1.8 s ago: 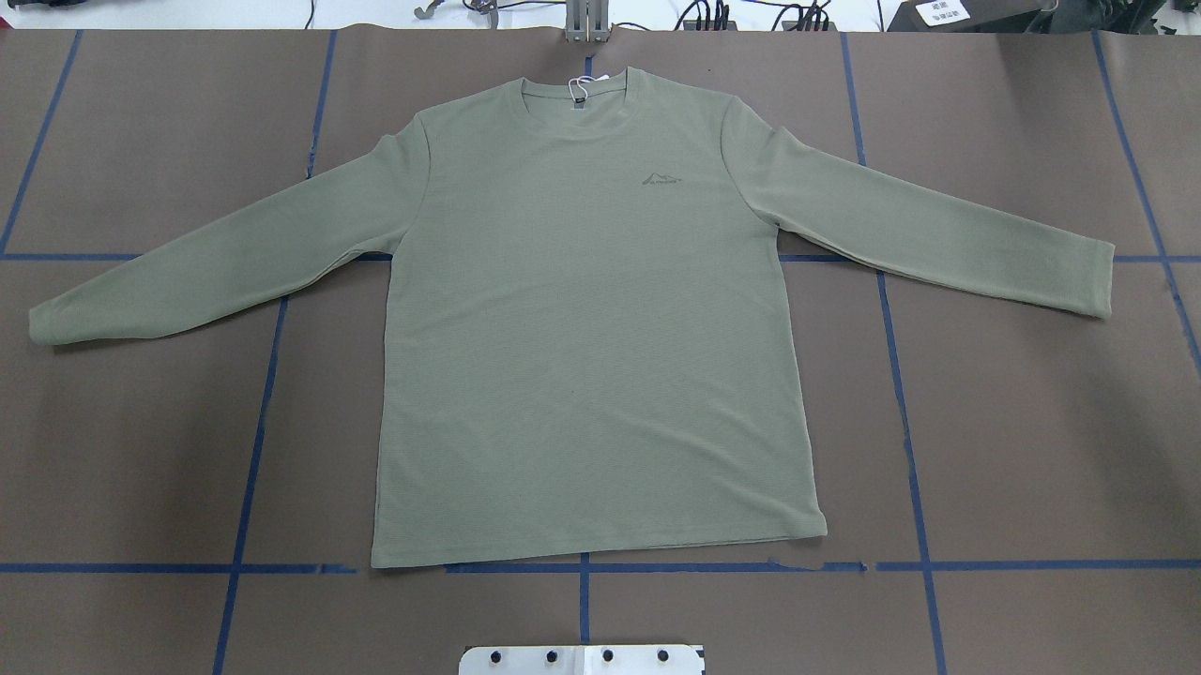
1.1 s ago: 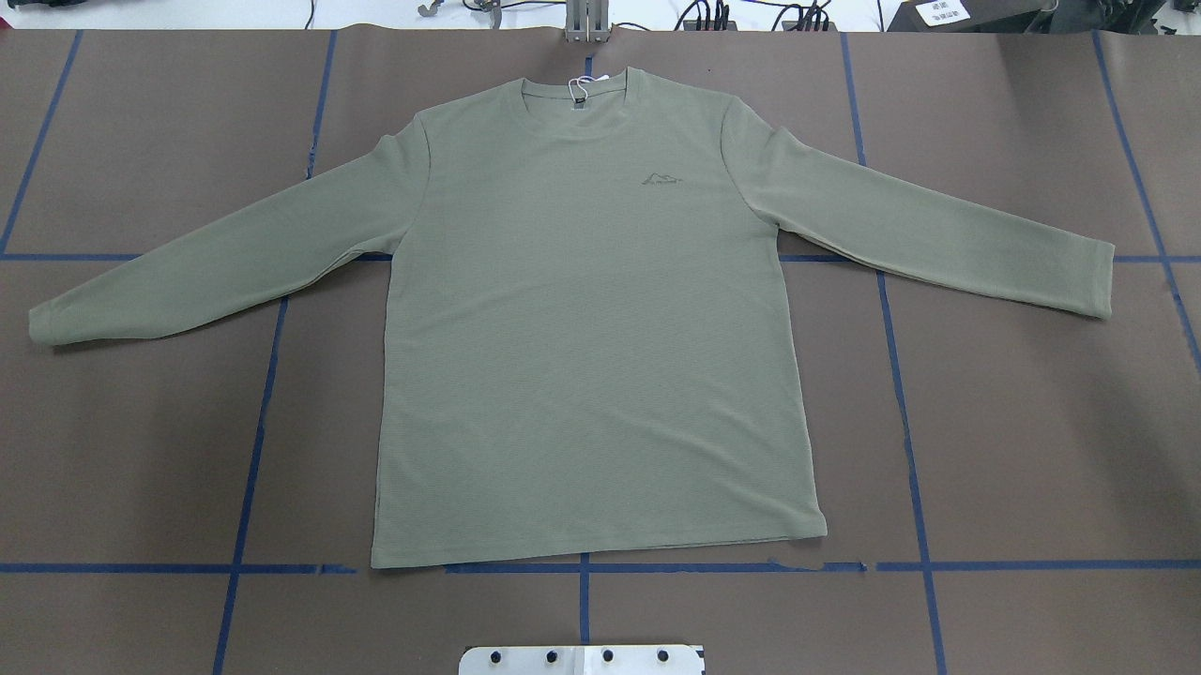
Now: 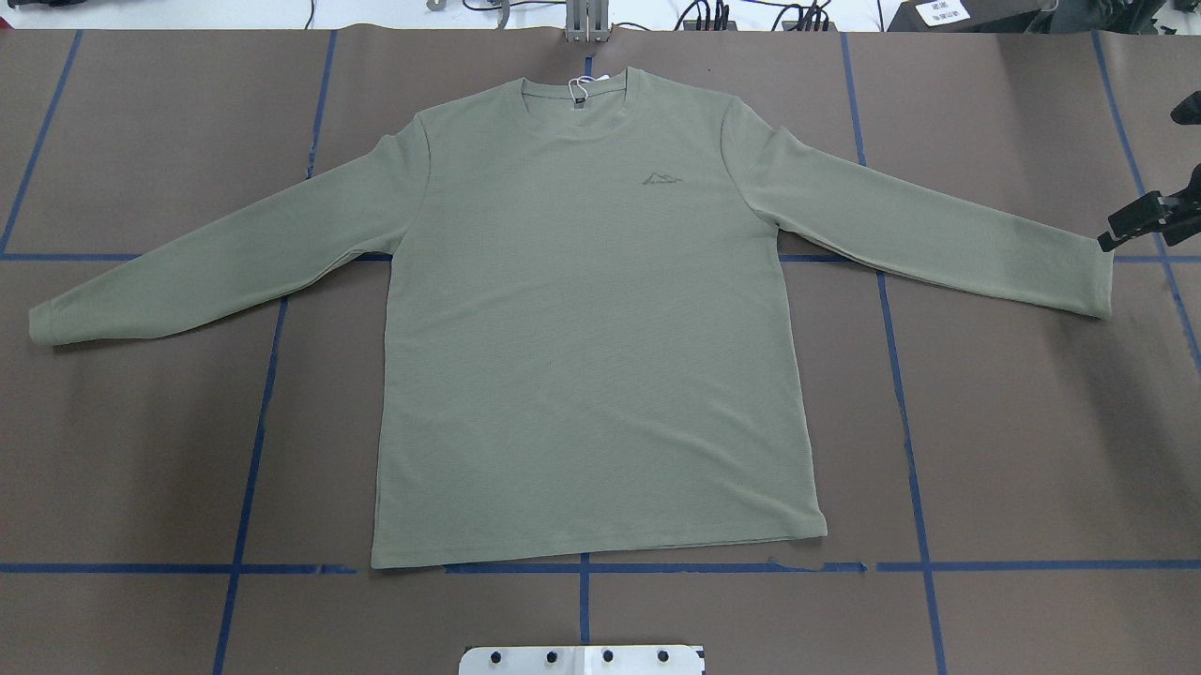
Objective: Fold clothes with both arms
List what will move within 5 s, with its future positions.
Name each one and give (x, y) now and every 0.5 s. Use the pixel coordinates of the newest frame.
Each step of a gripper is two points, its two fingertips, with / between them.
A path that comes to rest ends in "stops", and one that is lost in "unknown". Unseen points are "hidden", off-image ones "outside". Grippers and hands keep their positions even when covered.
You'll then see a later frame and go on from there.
green long-sleeve shirt: (585, 315) (585, 315) (585, 315) (585, 315) (585, 315) (585, 315) (585, 315) (570, 317) (553, 318) (541, 321) (535, 323)
robot's right gripper: (1101, 244)/(1161, 240) (1067, 219)/(1124, 221) (1081, 238)/(1133, 247) (1084, 246)/(1129, 254) (1089, 256)/(1127, 263) (1099, 260)/(1104, 261) (1074, 237)/(1077, 237) (930, 243)/(932, 244) (683, 244)/(686, 245) (492, 234)/(495, 235) (416, 246)/(420, 247)

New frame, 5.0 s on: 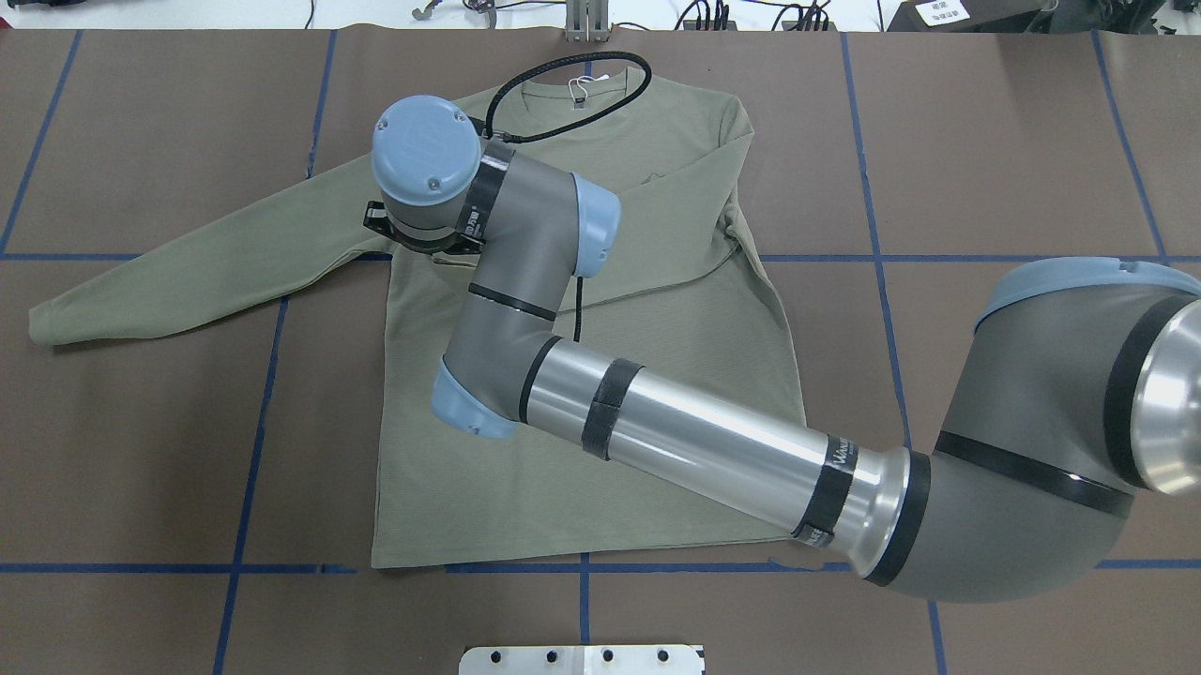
green long-sleeve shirt: (535, 323) (535, 323) (535, 323) (535, 323) (535, 323) (535, 323) (537, 323) (551, 324) (564, 325) (577, 327) (585, 330)
robot's left gripper: outside outside outside (5, 256)/(58, 254) (5, 282)/(54, 279) (19, 306)/(63, 304) (29, 321)/(63, 319) (58, 314)/(59, 314) (163, 253)/(164, 253) (447, 191)/(448, 191) (672, 133)/(674, 132)
robot's right gripper: (416, 246)/(420, 247) (371, 237)/(413, 246) (337, 200)/(416, 219) (432, 206)/(507, 227) (453, 205)/(527, 226) (574, 169)/(646, 192) (636, 150)/(706, 173) (642, 149)/(712, 172) (731, 128)/(799, 151) (873, 122)/(941, 136) (932, 131)/(1000, 144)

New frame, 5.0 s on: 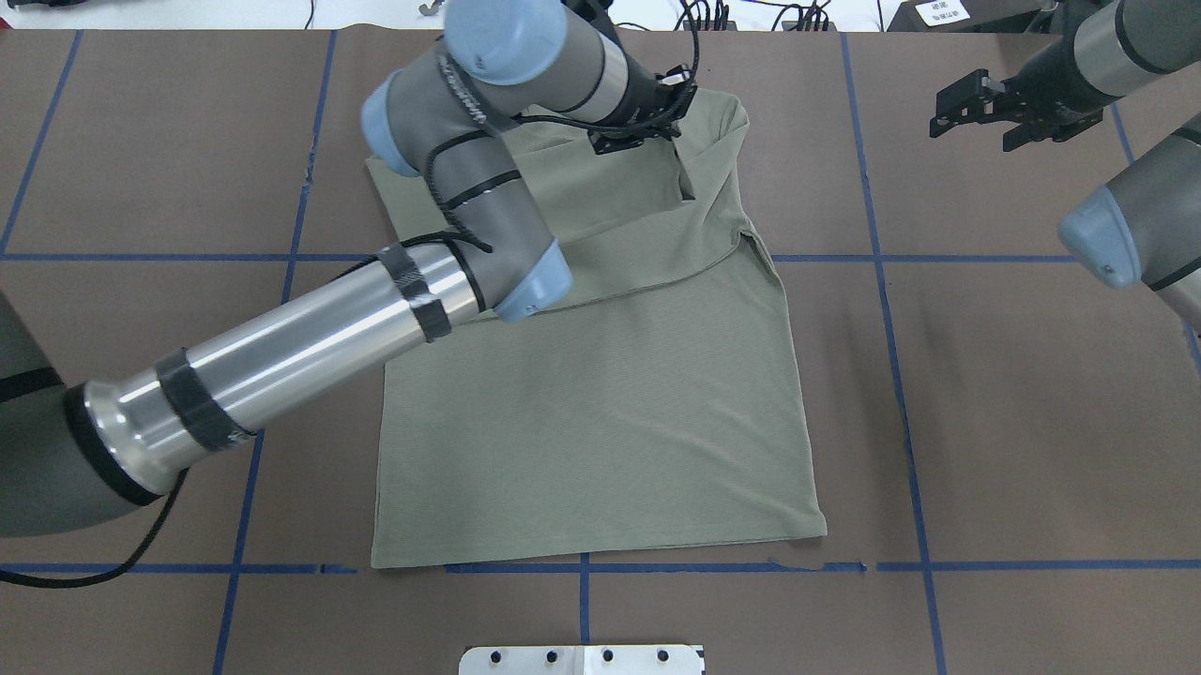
robot's left gripper: (672, 133)/(673, 133) (733, 113)/(750, 100) (652, 186)/(712, 139) (549, 234)/(607, 194) (529, 249)/(585, 210) (528, 252)/(584, 213) (528, 252)/(583, 213) (528, 252)/(583, 213) (526, 252)/(581, 214) (497, 292)/(549, 255) (447, 438)/(503, 411)
robot's right gripper: (932, 131)/(1000, 144) (946, 135)/(1014, 148) (870, 191)/(938, 209) (771, 355)/(837, 383) (766, 475)/(832, 502) (775, 498)/(829, 524) (788, 505)/(836, 528) (798, 512)/(844, 535) (815, 528)/(817, 529) (819, 537)/(820, 538) (836, 567)/(837, 568)

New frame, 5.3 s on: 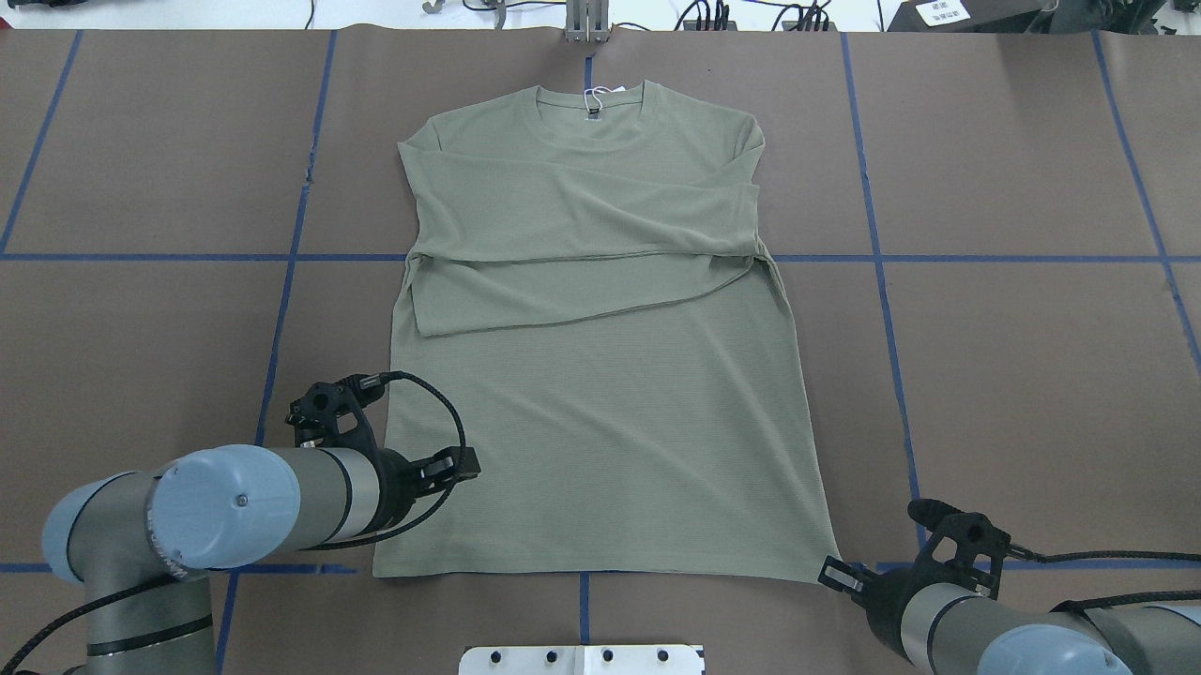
green long-sleeve shirt: (595, 349) (595, 349) (595, 349) (595, 349) (595, 349) (591, 371) (588, 367) (585, 326) (582, 289) (575, 273) (575, 268)
robot's left gripper: (415, 489)/(472, 466) (378, 529)/(435, 508) (364, 558)/(417, 540) (365, 571)/(409, 557) (384, 569)/(385, 569) (344, 633)/(345, 632) (345, 642)/(347, 641) (368, 413)/(369, 412) (357, 249)/(358, 248) (348, 198)/(349, 198) (355, 189)/(356, 189)
robot's right gripper: (839, 573)/(840, 574) (840, 574)/(842, 574) (840, 574)/(841, 574) (839, 574)/(840, 574) (838, 574)/(839, 574) (846, 597)/(848, 598) (867, 590)/(868, 591) (826, 439)/(828, 440) (791, 248)/(792, 248) (764, 165)/(765, 166) (754, 155)/(756, 155)

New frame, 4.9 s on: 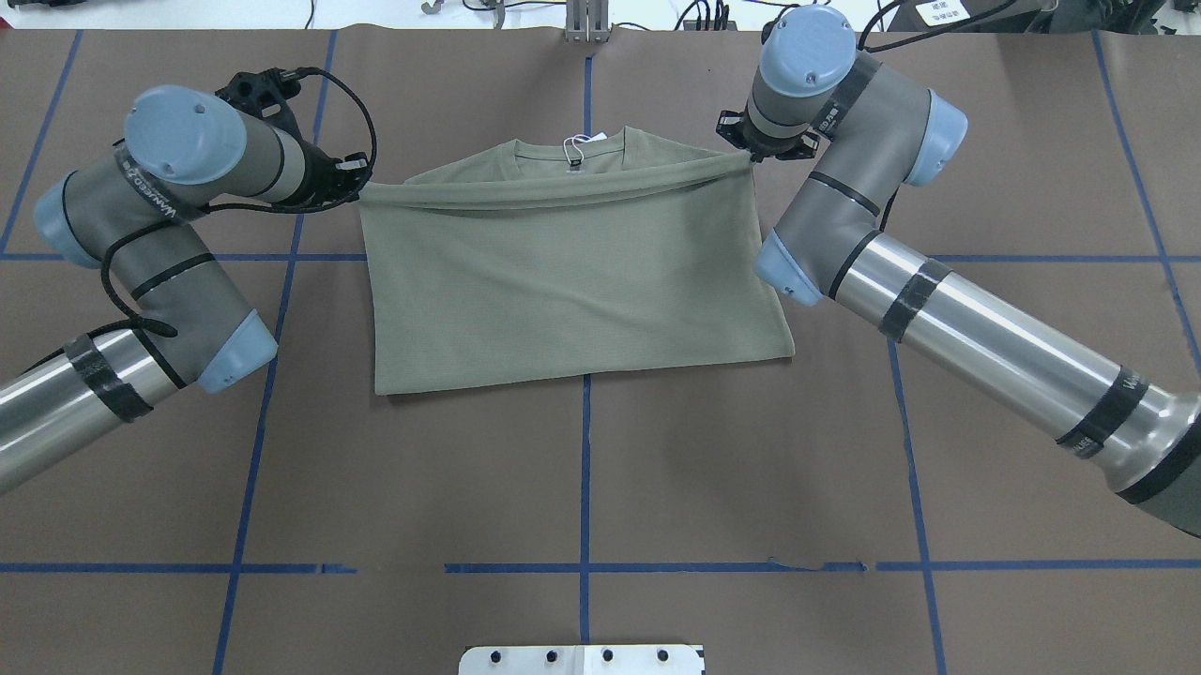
green long-sleeve shirt: (574, 268) (577, 268) (578, 268) (578, 268) (578, 268) (579, 268) (581, 270) (634, 349) (678, 426) (689, 446) (689, 446)
robot's left gripper: (353, 192)/(355, 192) (353, 188)/(361, 184) (354, 182)/(375, 174) (351, 182)/(375, 173) (350, 182)/(374, 173) (349, 182)/(373, 173) (353, 178)/(377, 168) (369, 189)/(393, 177) (386, 251)/(415, 235) (439, 378)/(485, 347) (442, 415)/(485, 386)
robot's right gripper: (755, 156)/(757, 156) (747, 152)/(752, 154) (745, 207)/(782, 220) (755, 287)/(794, 312) (761, 312)/(796, 335) (778, 327)/(791, 336) (802, 356)/(802, 356) (817, 514)/(818, 515) outside (799, 608)/(864, 649) (801, 517)/(869, 568)

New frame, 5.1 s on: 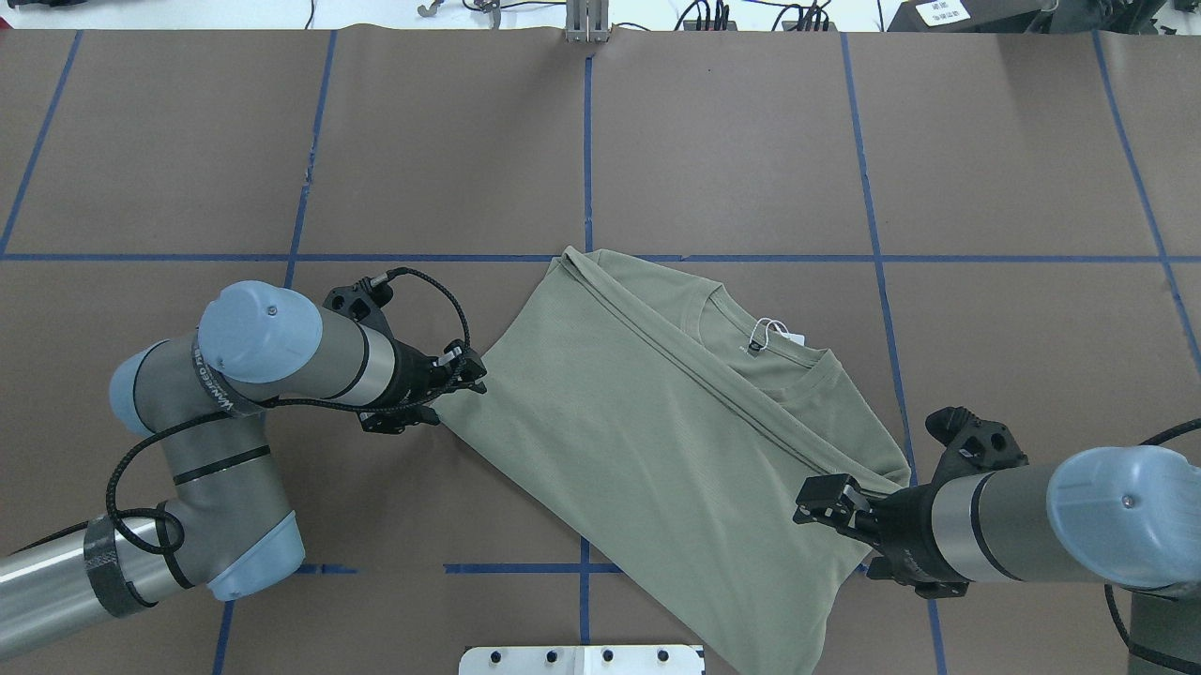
green long-sleeve shirt: (689, 446) (689, 446) (688, 446) (664, 418) (579, 331) (569, 308) (569, 308) (569, 308) (569, 308) (571, 312) (575, 319)
robot's left gripper: (438, 415)/(481, 387) (430, 418)/(472, 391) (439, 408)/(452, 399) (423, 317)/(425, 316) (450, 140)/(452, 139) (464, 117)/(472, 109) (396, 187)/(431, 153) (396, 203)/(432, 170) (398, 208)/(434, 175) (394, 214)/(429, 182) (392, 216)/(428, 184)
robot's right gripper: (799, 516)/(867, 566) (789, 514)/(857, 563) (767, 508)/(834, 558) (763, 498)/(828, 548) (779, 460)/(842, 513) (762, 429)/(822, 480) (676, 437)/(742, 469) (624, 473)/(687, 467) (639, 475)/(663, 467) (663, 458)/(665, 457) (676, 513)/(683, 511)

